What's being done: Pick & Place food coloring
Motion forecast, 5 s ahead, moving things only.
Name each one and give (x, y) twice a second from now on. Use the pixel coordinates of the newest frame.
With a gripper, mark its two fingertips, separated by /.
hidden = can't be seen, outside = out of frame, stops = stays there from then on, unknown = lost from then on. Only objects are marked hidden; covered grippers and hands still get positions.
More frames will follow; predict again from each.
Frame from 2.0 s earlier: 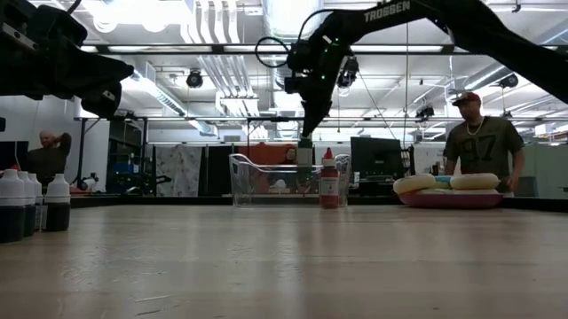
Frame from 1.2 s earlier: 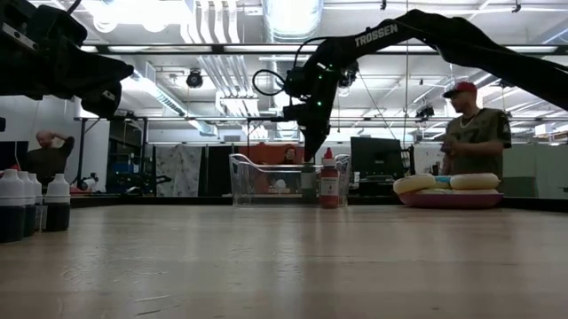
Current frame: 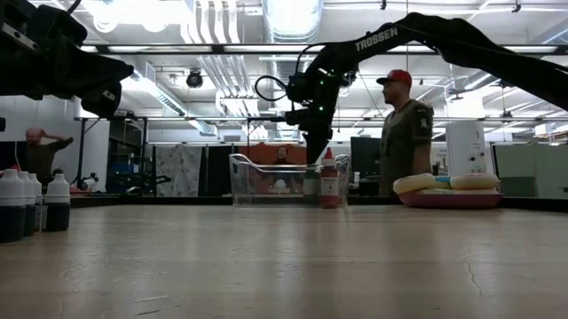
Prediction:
robot's right gripper: (310, 163)/(312, 162) (309, 155)/(311, 154) (308, 127)/(310, 128) (311, 103)/(312, 105) (319, 86)/(319, 87) (333, 71)/(333, 71) (337, 43)/(337, 43) (333, 10)/(333, 10) outside (393, 2)/(393, 2) (424, 25)/(424, 25)

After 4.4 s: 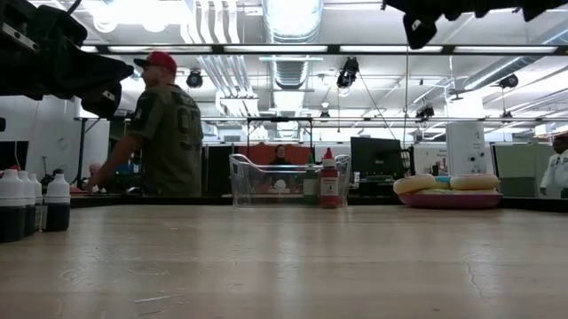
robot's right gripper: outside (420, 21)/(420, 21) (430, 34)/(430, 34) (441, 41)/(441, 41) (449, 44)/(449, 44) (457, 36)/(457, 36) (459, 40)/(459, 40) (462, 42)/(462, 42) (463, 51)/(463, 51) (463, 64)/(463, 64) (462, 68)/(462, 68)

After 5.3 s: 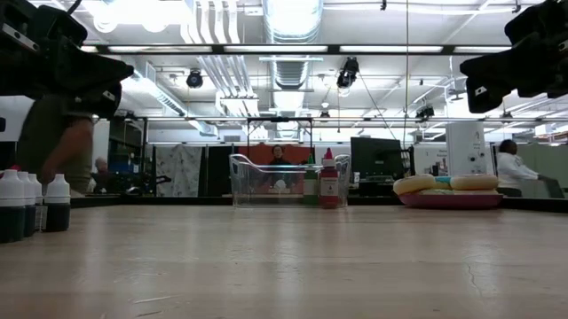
robot's left gripper: (129, 76)/(129, 76) (129, 76)/(129, 76) (128, 76)/(128, 76) (129, 76)/(129, 76) (129, 70)/(129, 70) (131, 49)/(131, 49) (132, 30)/(132, 30) (130, 20)/(130, 20) outside outside outside

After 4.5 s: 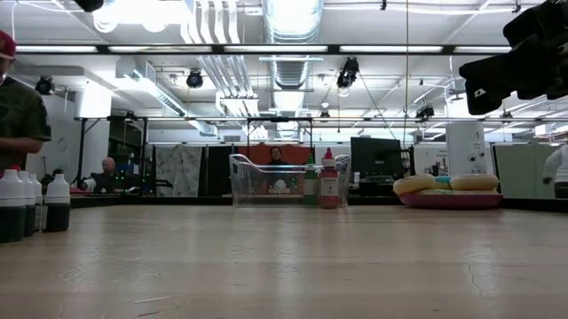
robot's left gripper: outside outside outside outside (168, 10)/outside (144, 36)/(154, 12) (112, 40)/(124, 14) (114, 67)/(108, 46) (84, 98)/(65, 85) (70, 119)/(42, 107) (76, 143)/(48, 136)

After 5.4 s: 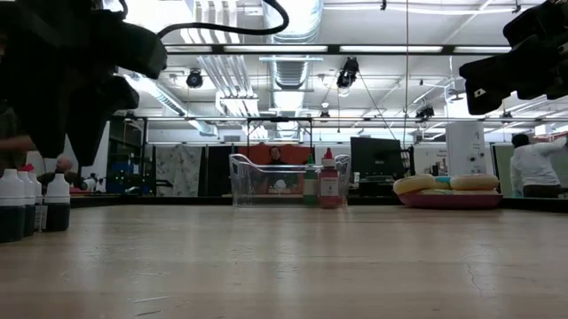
black-capped food coloring bottle: (58, 202) (58, 202) (59, 202) (59, 201) (60, 201) (58, 192) (81, 159) (153, 107) (214, 81) (230, 87) (241, 100)
robot's left gripper: (87, 161)/(59, 158) (87, 181)/(57, 182) (83, 192)/(51, 195) (78, 196)/(52, 198) (65, 197)/(57, 197) (59, 193)/(53, 193) (77, 153)/(72, 152) (163, 101)/(161, 99) (223, 77)/(223, 75) (227, 91)/(227, 89) (247, 101)/(248, 100)

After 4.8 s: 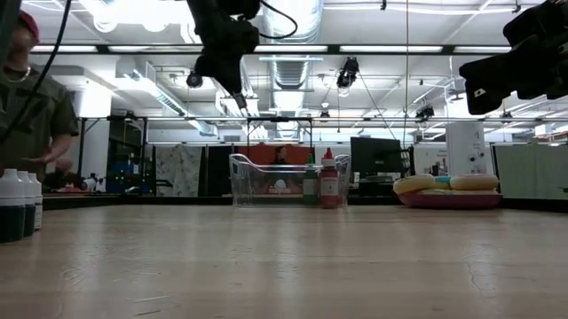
black-capped food coloring bottle: (236, 93) (247, 110) (256, 128) (252, 150) (253, 166) (251, 175) (249, 179) (250, 183) (251, 186) stops
robot's left gripper: (238, 95)/(240, 94) (256, 111)/(257, 110) (254, 129)/(255, 129) (251, 152)/(251, 152) (252, 168)/(252, 168) (251, 172)/(252, 172) (247, 173)/(247, 173) (249, 180)/(249, 181) (251, 182)/(251, 183) stops

